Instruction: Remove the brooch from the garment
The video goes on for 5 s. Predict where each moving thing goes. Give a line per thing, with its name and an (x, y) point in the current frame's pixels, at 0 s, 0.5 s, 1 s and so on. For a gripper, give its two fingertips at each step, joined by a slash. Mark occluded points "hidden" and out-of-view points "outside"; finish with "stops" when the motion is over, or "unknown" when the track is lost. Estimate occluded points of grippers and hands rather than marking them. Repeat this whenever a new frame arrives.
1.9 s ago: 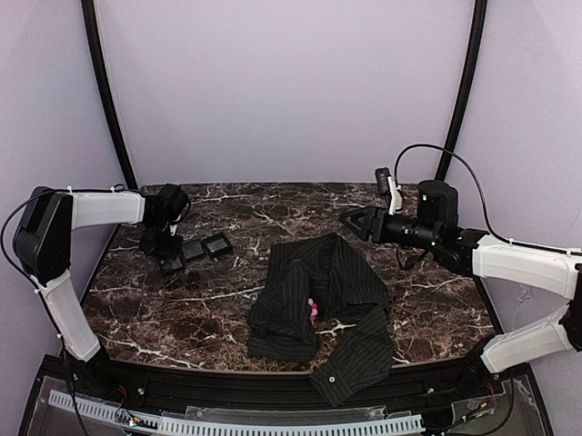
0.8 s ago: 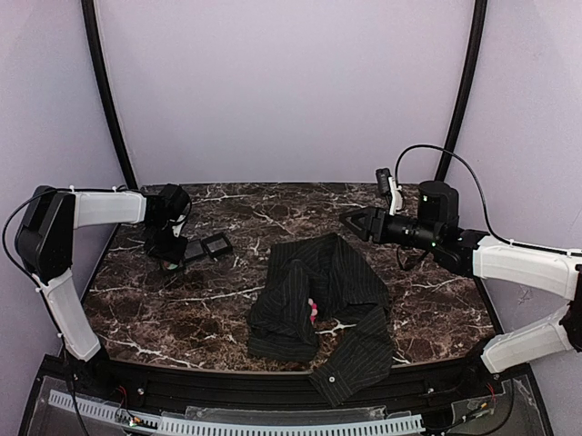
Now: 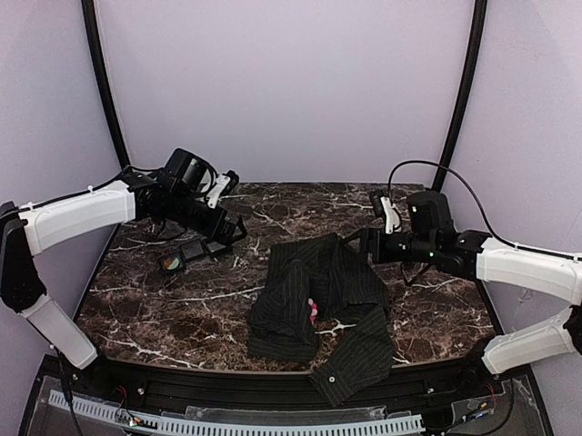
dark pinstriped shirt: (323, 309) (323, 309) (323, 308) (321, 305) (320, 299) (318, 296) (318, 296) (323, 289) (335, 270) (322, 295) (322, 295)
round teal brooch with white back: hidden hidden hidden hidden hidden hidden hidden hidden (283, 260) (270, 287) (270, 287)
pink flower brooch: (311, 311) (311, 311) (309, 308) (301, 298) (296, 289) (294, 283) (294, 283) (285, 279) (271, 268) (259, 299) (259, 299)
left gripper: (243, 238)/(246, 233) (285, 276)/(289, 269) (285, 289)/(288, 283) (271, 271)/(273, 266) (275, 252)/(276, 248) (287, 258)/(291, 251) (283, 289)/(288, 283) (268, 289)/(272, 285) (238, 267)/(241, 263) (231, 276)/(236, 272) (259, 280)/(263, 276)
right gripper: (344, 243)/(346, 238) (335, 272)/(338, 265) (337, 271)/(339, 266) (339, 258)/(341, 254) (341, 249)/(343, 246) (343, 243)/(345, 240) (343, 243)/(345, 240) (367, 224)/(369, 220) (406, 179)/(408, 175) (367, 213)/(370, 207) (355, 223)/(359, 218)

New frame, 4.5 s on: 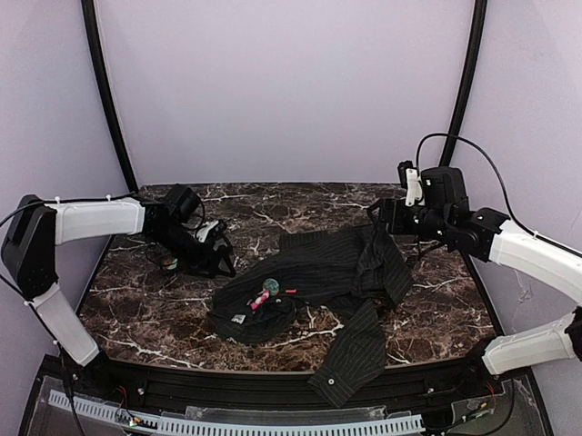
dark pinstriped shirt: (322, 295) (322, 295) (322, 295) (321, 295) (318, 293) (311, 286) (307, 281) (307, 281) (307, 282) (311, 282) (317, 282)
round teal brooch with white back: (270, 287) (270, 287) (270, 287) (272, 285) (277, 276) (274, 262) (272, 254) (273, 257) (274, 257) (278, 254) (286, 248)
pink flower brooch: (259, 299) (259, 299) (259, 299) (260, 298) (262, 294) (261, 283) (256, 277) (256, 279) (256, 279) (258, 275) (262, 269)
left gripper: (231, 276)/(236, 272) (259, 280)/(263, 276) (267, 283)/(272, 278) (272, 279)/(276, 275) (276, 267)/(278, 264) (270, 251)/(273, 249) (266, 242)/(269, 240) (269, 244)/(272, 241) (269, 245)/(272, 243) (266, 240)/(269, 237) (260, 230)/(262, 225)
right gripper: (366, 213)/(370, 207) (355, 223)/(358, 218) (350, 228)/(353, 223) (353, 260)/(355, 254) (353, 272)/(354, 268) (337, 230)/(339, 226) (321, 224)/(323, 218) (291, 252)/(294, 244) (276, 258)/(279, 251) (279, 255)/(280, 250) (288, 247)/(289, 242)

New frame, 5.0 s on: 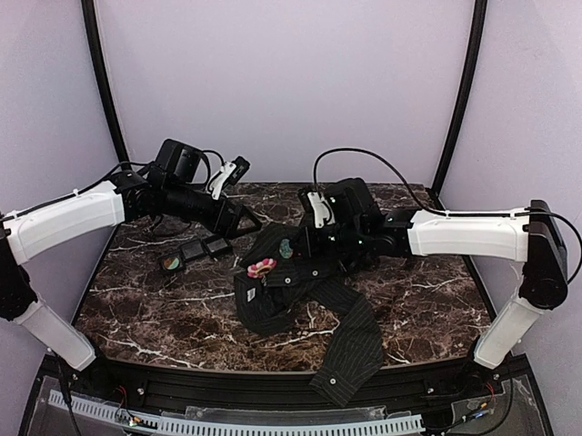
dark pinstriped shirt: (317, 282) (319, 284) (319, 285) (319, 285) (319, 285) (319, 285) (319, 286) (318, 290) (318, 298) stops
round teal brooch with white back: (286, 248) hidden hidden (276, 267) (276, 267) (277, 265) (274, 260) (274, 258) (273, 269) (275, 266) (279, 253)
pink flower brooch: (262, 268) (261, 270) (261, 277) (262, 278) (262, 278) (264, 276) (261, 271) (258, 268) (256, 280) (258, 279) (261, 270)
left gripper: (259, 229)/(262, 224) (252, 243)/(255, 238) (257, 259)/(259, 252) (274, 272)/(274, 262) (275, 271)/(275, 263) (276, 269)/(276, 263) (273, 264)/(274, 260) (272, 262)/(274, 259) (270, 273)/(273, 270) (270, 272)/(273, 268) (272, 263)/(274, 258)
right gripper: (289, 246)/(290, 242) (267, 254)/(269, 248) (272, 254)/(274, 247) (297, 241)/(299, 234) (300, 237)/(303, 231) (304, 237)/(307, 231) (309, 233)/(315, 222) (305, 242)/(313, 226) (294, 260)/(297, 249) (290, 261)/(291, 253) (292, 250)/(291, 243)

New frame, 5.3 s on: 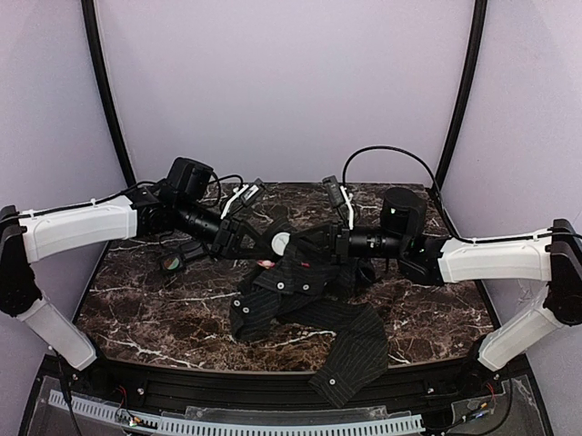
round teal brooch with white back: (282, 243) (280, 245) (279, 246) (278, 249) (278, 251) (275, 251) (272, 252) stops
pink flower brooch: (264, 263) (261, 263) (260, 264) (259, 267) (259, 269) (256, 268) stops
right gripper: (293, 243)/(292, 236) (291, 243)/(290, 237) (288, 246)/(288, 240) (282, 250)/(284, 244) (280, 251)/(282, 246) (277, 250)/(279, 246) (274, 252)/(276, 247) (271, 254)/(273, 249) (272, 253)/(274, 249) (278, 255)/(280, 250) (284, 275)/(285, 269)

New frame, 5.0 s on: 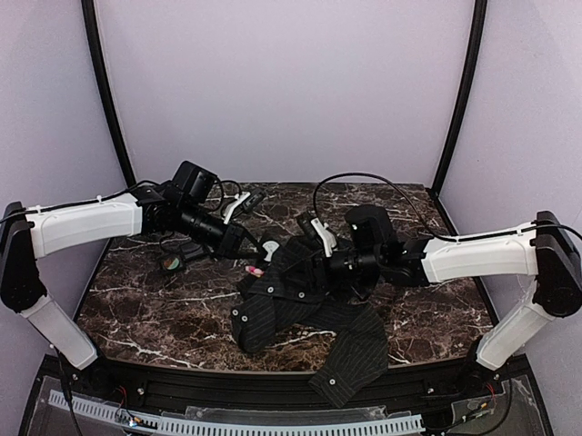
round teal brooch with white back: (270, 251) (264, 252) (260, 257) (259, 244) (257, 232) (264, 241) stops
left gripper: (264, 256)/(266, 253) (259, 258)/(261, 254) (255, 262)/(258, 258) (253, 250)/(256, 247) (251, 238)/(254, 235) (257, 247)/(260, 243) (259, 251)/(262, 247) stops
right gripper: (284, 275)/(286, 270) (288, 273)/(290, 268) (287, 263)/(289, 258) (292, 255)/(293, 249) (297, 248)/(298, 241) (276, 253)/(278, 243) (268, 253)/(276, 244) (266, 252)/(275, 244) (266, 251)/(274, 244) stops

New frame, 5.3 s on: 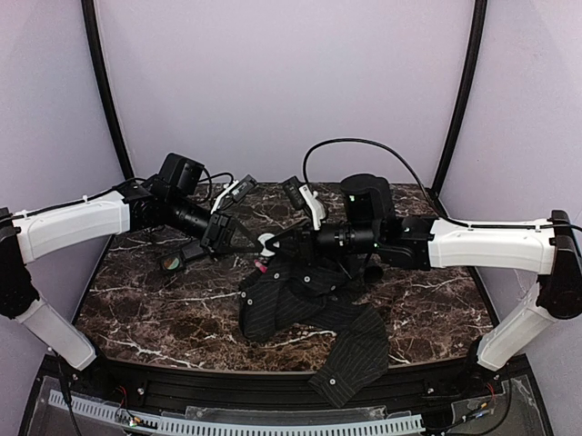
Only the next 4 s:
round teal brooch with white back: (266, 244) (267, 243) (267, 247) (245, 235) hidden hidden hidden hidden hidden
left gripper: (260, 250)/(263, 246) (261, 248)/(263, 245) (260, 252)/(263, 248) (239, 241)/(242, 238) (204, 239)/(207, 237) (187, 240)/(191, 238) (185, 245)/(189, 243) (188, 250)/(191, 248) (192, 253)/(196, 252)
right gripper: (265, 246)/(269, 241) (266, 245)/(270, 239) (268, 244)/(270, 238) (282, 227)/(283, 222) (311, 215)/(313, 211) (323, 214)/(324, 211) (326, 214)/(328, 210) stops

